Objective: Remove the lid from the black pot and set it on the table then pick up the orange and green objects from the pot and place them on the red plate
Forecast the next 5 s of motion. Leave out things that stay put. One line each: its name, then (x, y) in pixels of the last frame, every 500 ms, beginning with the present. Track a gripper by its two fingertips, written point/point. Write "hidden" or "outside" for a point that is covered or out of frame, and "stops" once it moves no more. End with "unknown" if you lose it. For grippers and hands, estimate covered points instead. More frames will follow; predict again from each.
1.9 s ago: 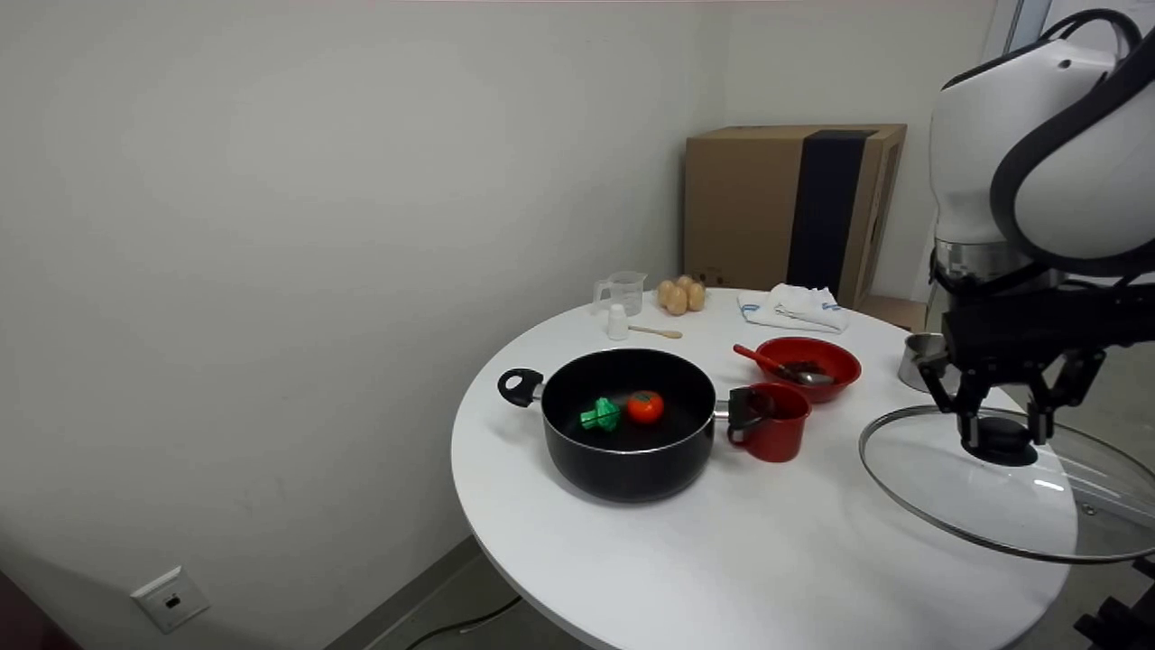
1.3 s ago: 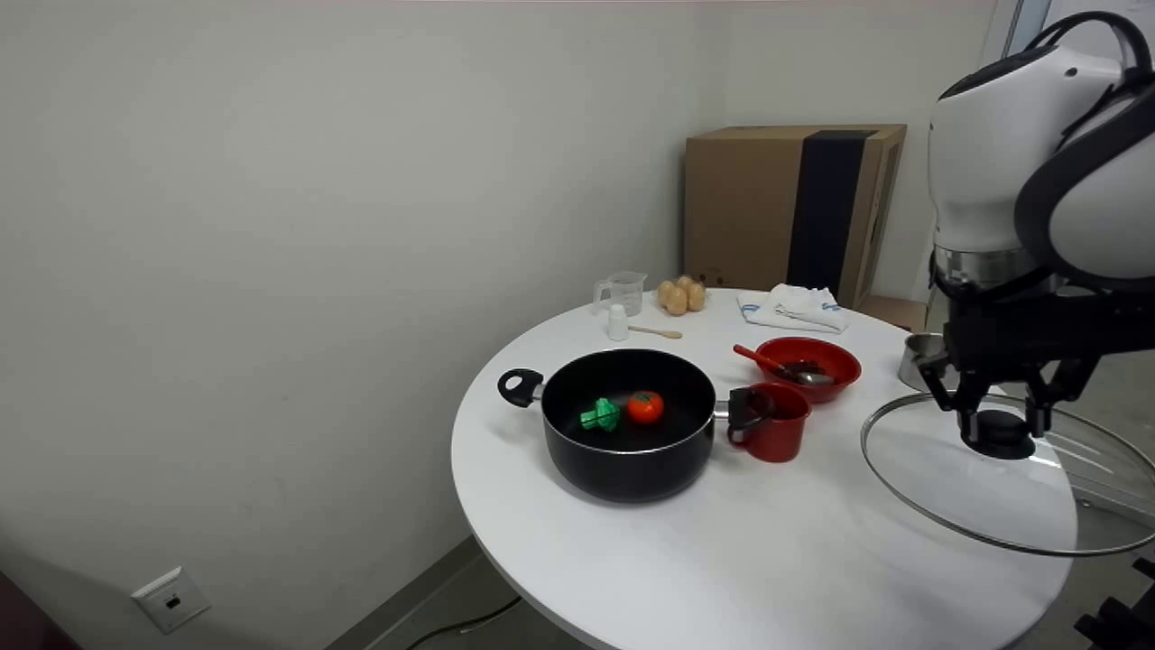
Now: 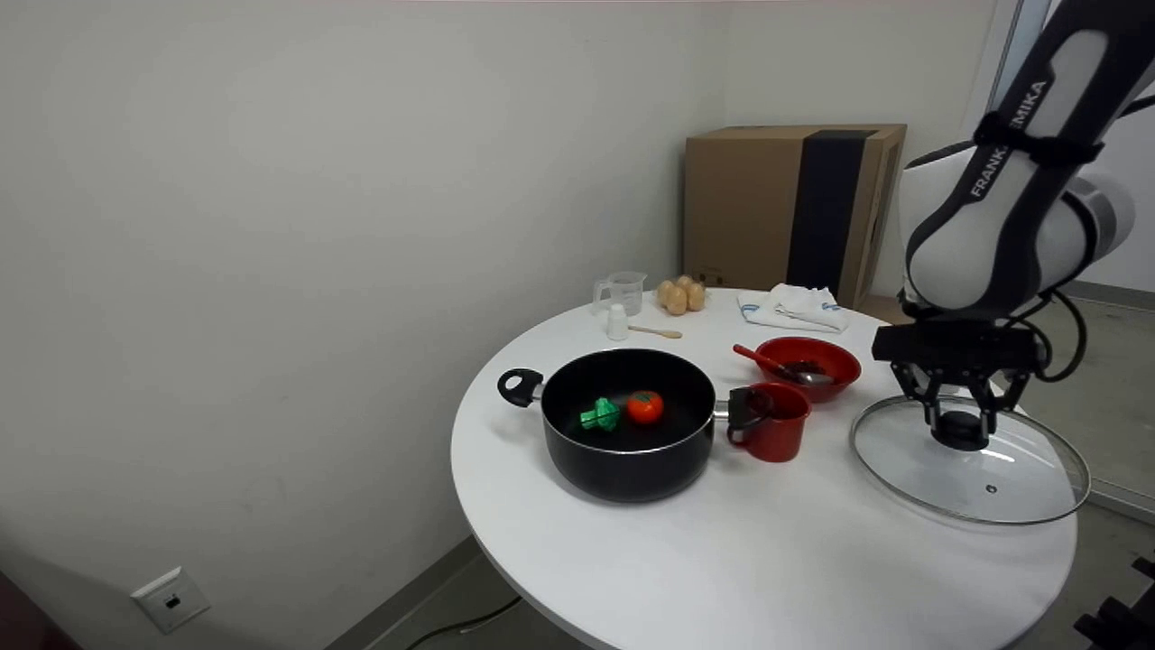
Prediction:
gripper: (982, 432)/(938, 426) (976, 434)/(920, 427) (995, 406)/(912, 398) (977, 284)/(895, 279) (842, 212)/(770, 212) (763, 228)/(696, 229) (768, 283)/(705, 285) (763, 285)/(701, 287) (730, 314)/(669, 320) (674, 351)/(619, 366) (648, 368)/(599, 387)

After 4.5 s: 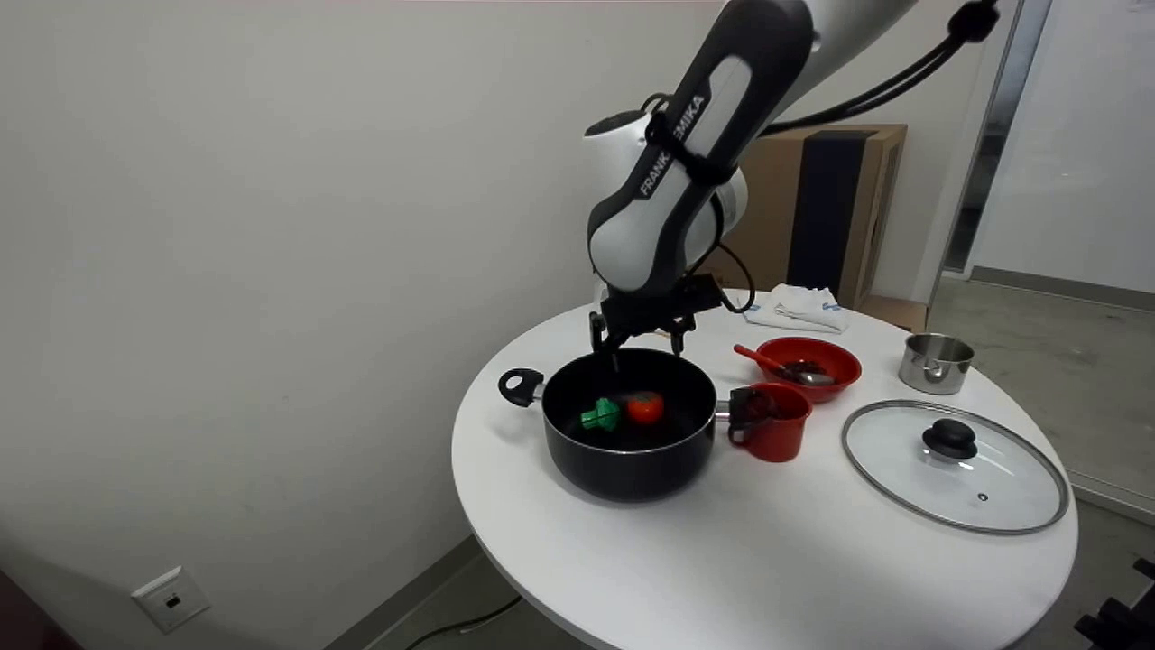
black pot: (628, 422) (628, 422) (631, 419) (634, 417) (635, 412) (634, 404) stops
green toy broccoli: (601, 415) (601, 415) (604, 412) (605, 411) (603, 406) (612, 394) (635, 384) (648, 384) (657, 388) stops
orange toy tomato: (644, 408) (644, 408) (648, 406) (650, 404) (653, 402) (662, 400) (681, 404) (654, 417) (615, 432) stops
gripper: (671, 354)/(617, 369) (647, 368)/(599, 387) (662, 378)/(615, 397) (669, 381)/(622, 401) (677, 381)/(631, 403) (684, 386)/(646, 406) (670, 399)/(658, 405) (669, 403)/(653, 413) (671, 390)/(631, 414) (676, 375)/(631, 401) (681, 361)/(639, 384)

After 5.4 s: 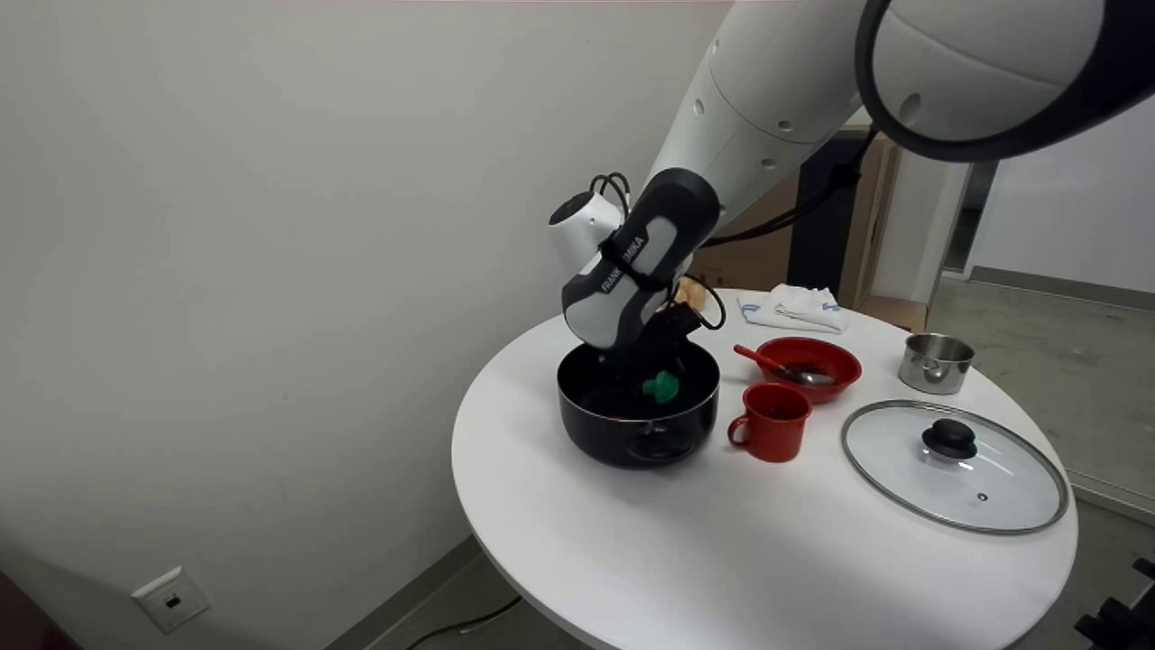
green toy broccoli: (661, 386) (655, 385) (639, 366) (638, 319) (709, 294) (786, 318) (813, 345) (819, 368) stops
gripper: (678, 369)/(636, 393) (666, 380)/(644, 393) (653, 364)/(632, 376) (639, 308)/(616, 317) (722, 284)/(696, 290) (808, 311)/(780, 314) (838, 357)/(810, 360) (848, 368)/(794, 374) (793, 315)/(737, 321) (709, 296)/(652, 303) (664, 357)/(608, 365)

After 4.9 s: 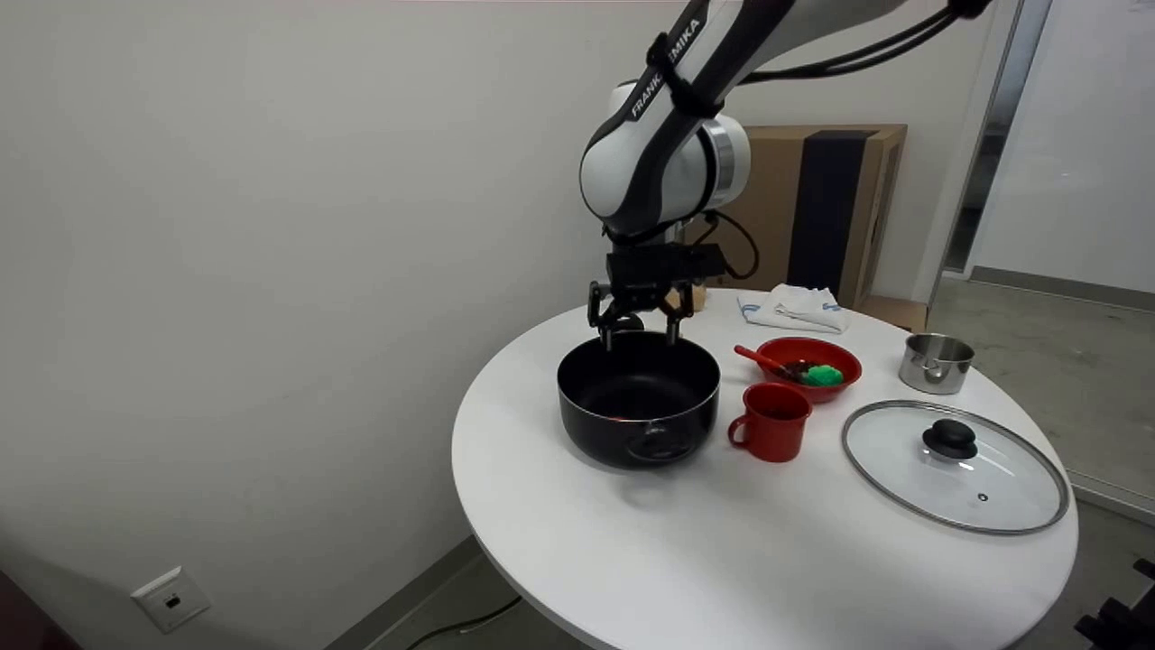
orange toy tomato: (619, 430) (619, 430) (619, 430) hidden hidden hidden hidden hidden hidden (626, 400) (697, 369)
gripper: (667, 343)/(610, 350) (662, 386)/(609, 396) (630, 399)/(577, 411) (629, 403)/(575, 418) (630, 402)/(577, 417) (648, 395)/(595, 408) (651, 402)/(599, 416) (642, 416)/(590, 431) (631, 431)/(597, 441) (629, 390)/(596, 398) (677, 315)/(643, 320)

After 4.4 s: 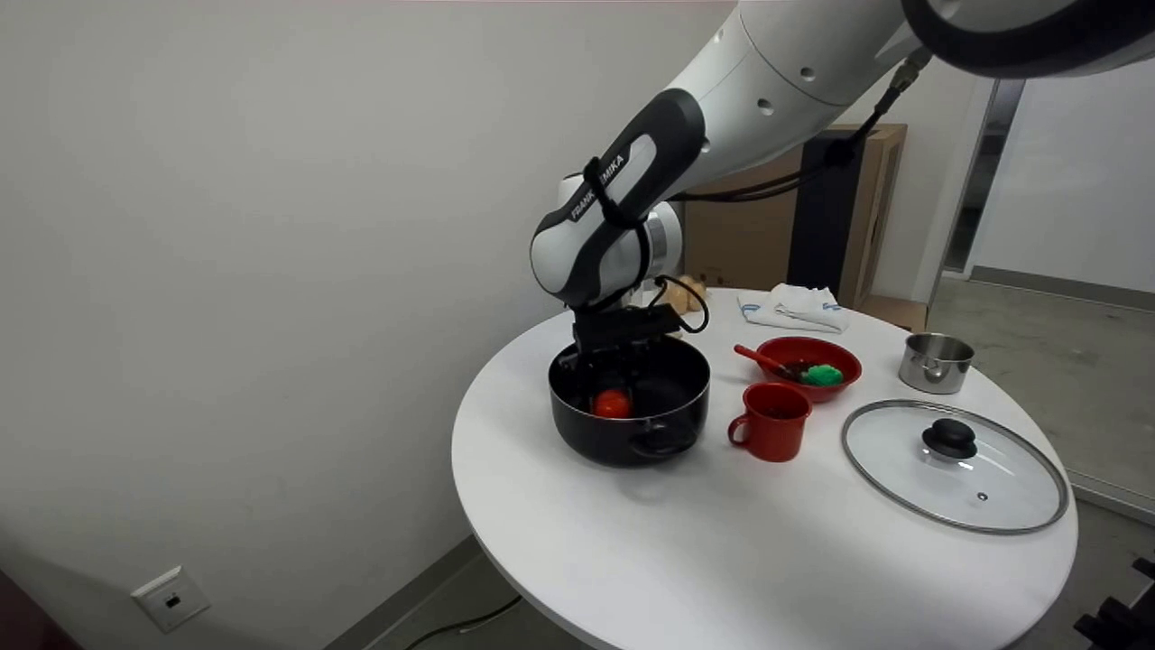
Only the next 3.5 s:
green toy broccoli: (821, 376) (821, 376) (821, 376) (820, 376) (811, 376) (793, 375) (776, 374) (775, 374)
orange toy tomato: (612, 406) (683, 375) (753, 345) (818, 318) (795, 345) (771, 359) (754, 358) (753, 358)
red bowl: (807, 368) (807, 368) (807, 368) (806, 368) (802, 367) (786, 365) (768, 363) (766, 363)
spoon with red handle: (783, 367) (783, 367) (783, 367) (783, 367) (776, 369) (761, 368) (745, 365) (744, 365)
gripper: (627, 408)/(594, 417) (661, 322)/(628, 327) (766, 317)/(731, 321) (840, 318)/(803, 320) (822, 358)/(786, 361) (801, 360)/(749, 365) (773, 340)/(722, 344) (751, 292)/(697, 292)

